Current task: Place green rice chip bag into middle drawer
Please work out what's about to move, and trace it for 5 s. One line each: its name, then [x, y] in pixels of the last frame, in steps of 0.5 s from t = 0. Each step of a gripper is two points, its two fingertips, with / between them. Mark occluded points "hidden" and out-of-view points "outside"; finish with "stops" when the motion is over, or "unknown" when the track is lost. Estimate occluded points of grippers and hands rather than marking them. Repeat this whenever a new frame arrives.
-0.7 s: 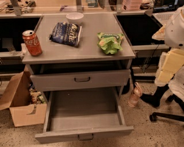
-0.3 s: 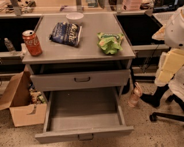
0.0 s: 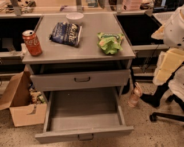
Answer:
green rice chip bag: [110, 43] [110, 43] [110, 43] [110, 43] [110, 43] [109, 42] [106, 42] [101, 37] [97, 39] [92, 45] [90, 66]
robot gripper: [157, 83]/[152, 36] [137, 69]/[140, 31] [120, 60]/[128, 30] [110, 57]/[121, 32] [105, 55]/[116, 34] [104, 52]/[112, 37] [105, 49]/[108, 42] [105, 41]/[107, 36] [105, 42]/[107, 36] [104, 48]/[105, 41] [104, 68]/[103, 61]

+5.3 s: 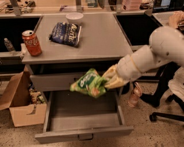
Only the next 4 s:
green rice chip bag: [91, 84] [94, 99] [92, 108] [87, 112] [81, 117] [81, 110] [83, 105] stops
robot gripper: [105, 86]/[103, 78] [107, 101]/[105, 94] [103, 110]/[102, 103] [96, 115]/[96, 109] [89, 121]/[90, 115] [87, 114]/[89, 109] [87, 108]/[89, 104] [87, 106]/[90, 102] [87, 107]/[89, 102]

